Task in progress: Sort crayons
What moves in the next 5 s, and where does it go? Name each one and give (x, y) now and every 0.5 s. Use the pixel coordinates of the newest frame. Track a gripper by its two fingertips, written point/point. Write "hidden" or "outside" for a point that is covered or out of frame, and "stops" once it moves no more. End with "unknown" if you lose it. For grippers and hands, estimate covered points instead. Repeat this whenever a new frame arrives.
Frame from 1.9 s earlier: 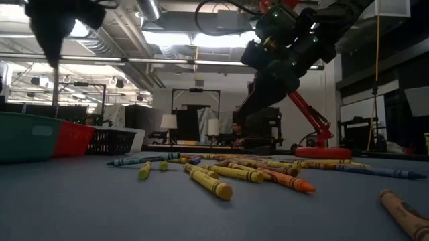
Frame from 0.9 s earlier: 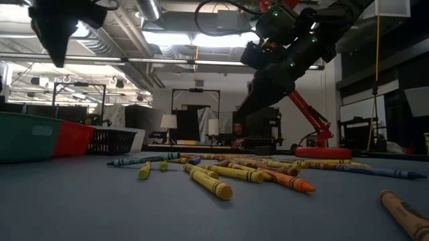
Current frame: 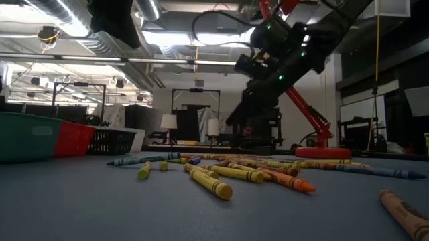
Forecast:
yellow crayon: hidden hidden hidden hidden (202, 131) (193, 118) (188, 109) (188, 108) (188, 108) (180, 113) (148, 115)
robot's left gripper: (137, 49)/(139, 47) (137, 49)/(139, 47) (140, 59)/(142, 58) (143, 96)/(144, 97) (175, 105)/(174, 105) (180, 105)/(180, 105) (180, 105)/(180, 105) (179, 105)/(179, 105) (176, 107)/(176, 107) (172, 109)/(172, 109) (134, 111)/(133, 111)
robot's right gripper: (226, 126)/(227, 125) (225, 160)/(226, 157) (226, 161)/(226, 159) (226, 159)/(226, 159) (210, 144)/(211, 144) (191, 114)/(190, 114) (188, 107)/(188, 108) (188, 107)/(188, 107) (188, 107)/(188, 108) (189, 109)/(188, 111) (204, 134)/(204, 134)

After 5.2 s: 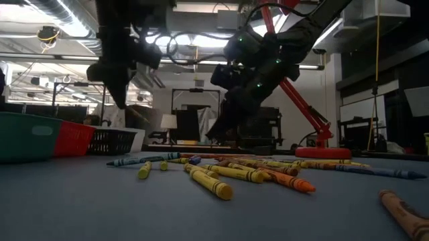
yellow crayon: (134, 113) (111, 110) hidden hidden hidden hidden hidden hidden hidden hidden hidden
yellow crayon: (348, 164) (348, 164) (348, 164) (348, 164) (348, 164) (348, 164) (350, 164) (362, 165) (362, 158) (323, 135) (272, 103)
robot's left gripper: (120, 106)/(120, 106) (97, 100)/(97, 101) (98, 101)/(98, 104) (116, 105)/(116, 108) (121, 106)/(123, 109) (127, 107)/(128, 109) (128, 107)/(129, 109) (128, 107)/(129, 109) (137, 107)/(139, 109) (161, 106)/(163, 106) (203, 77)/(201, 75)
robot's right gripper: (208, 138)/(209, 138) (214, 143)/(214, 143) (260, 137)/(257, 138) (316, 147)/(308, 146) (361, 148)/(355, 146) (353, 149)/(358, 147) (349, 159)/(354, 157) (364, 178)/(370, 175) (365, 176)/(365, 176) (329, 146)/(329, 145) (258, 98)/(258, 98)

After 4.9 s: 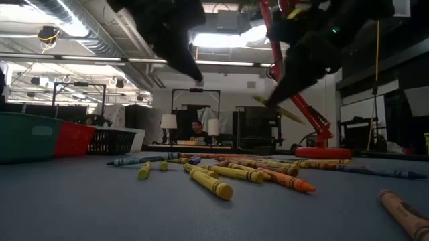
yellow crayon: (278, 110) (235, 61) (235, 64) (236, 67) (233, 70) (208, 80) (156, 94) (105, 107) hidden hidden hidden
robot's left gripper: (201, 79)/(200, 78) (212, 66)/(211, 64) (224, 52)/(223, 50) (225, 51)/(224, 49) (223, 54)/(223, 54) (205, 74)/(204, 74) (141, 81)/(141, 81) (97, 94)/(97, 95) (100, 108)/(100, 109) (124, 108)/(126, 110) (147, 102)/(150, 103)
robot's right gripper: (266, 105)/(266, 105) (226, 56)/(226, 56) (226, 60)/(226, 61) (227, 63)/(227, 63) (227, 63)/(227, 63) (229, 67)/(230, 68) (238, 80)/(238, 80) (237, 85)/(238, 85) (239, 99)/(243, 99) (256, 123)/(261, 123) (268, 139)/(271, 138)

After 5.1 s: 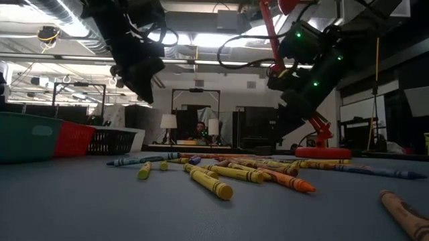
brown crayon: (253, 159) (253, 159) (253, 159) (253, 159) (251, 158) (224, 130) (197, 93) (191, 78) (190, 70) stops
robot's left gripper: (148, 102)/(151, 102) (148, 102)/(151, 103) (148, 102)/(151, 103) (149, 102)/(152, 103) (164, 94)/(165, 93) (174, 80)/(173, 78) (180, 75)/(180, 73) (184, 72)/(183, 69) stops
robot's right gripper: (269, 142)/(272, 142) (265, 143)/(265, 143) (263, 163)/(262, 162) (264, 165)/(263, 163) (264, 165)/(264, 164) (236, 135)/(236, 135) (211, 99)/(211, 100) (205, 85)/(205, 85) (202, 77)/(202, 78) (202, 78)/(202, 79) (202, 80)/(202, 83)

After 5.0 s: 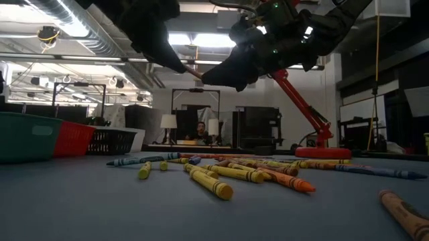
brown crayon: (190, 70) (121, 83) (36, 90) hidden hidden hidden hidden hidden hidden hidden hidden
red-orange crayon: (239, 156) (239, 156) (239, 156) (239, 156) (239, 156) (239, 156) (237, 149) (220, 129) (206, 110) (199, 101) (199, 101)
robot's left gripper: (183, 71)/(183, 71) (126, 79)/(126, 79) outside (7, 84)/(6, 82) (76, 85)/(77, 82) (117, 74)/(116, 71) (149, 65)/(148, 64) (169, 91)/(167, 91) (183, 93)/(182, 93) stops
robot's right gripper: (202, 80)/(202, 83) (226, 122)/(227, 125) (231, 130)/(233, 130) (246, 140)/(249, 138) (251, 160)/(254, 157) (252, 167)/(253, 167) (244, 162)/(245, 162) (207, 123)/(207, 123) (191, 103)/(191, 104) (186, 94)/(186, 95) (186, 94)/(186, 96)

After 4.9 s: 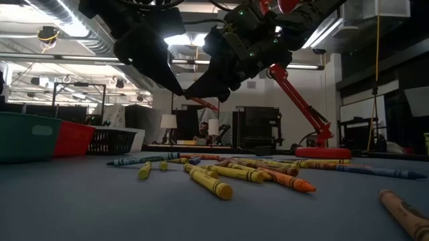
red-orange crayon: (199, 101) (196, 102) (181, 105) (169, 107) (171, 109) (143, 115) hidden hidden hidden hidden hidden
robot's left gripper: (182, 93)/(181, 93) (176, 93)/(176, 93) (155, 99)/(155, 99) (159, 100)/(158, 100) (160, 100)/(160, 100) (137, 108)/(136, 108) (113, 111)/(114, 111) (107, 112)/(107, 113) (107, 111)/(109, 114) (118, 112)/(120, 113) (153, 99)/(154, 97)
robot's right gripper: (186, 94)/(186, 95) (193, 107)/(194, 111) (216, 132)/(217, 134) (217, 133)/(219, 135) (201, 115)/(206, 117) (218, 132)/(223, 133) (214, 131)/(217, 133) (215, 132)/(217, 134) (227, 139)/(228, 140) (260, 124)/(258, 124) (310, 127)/(308, 128)

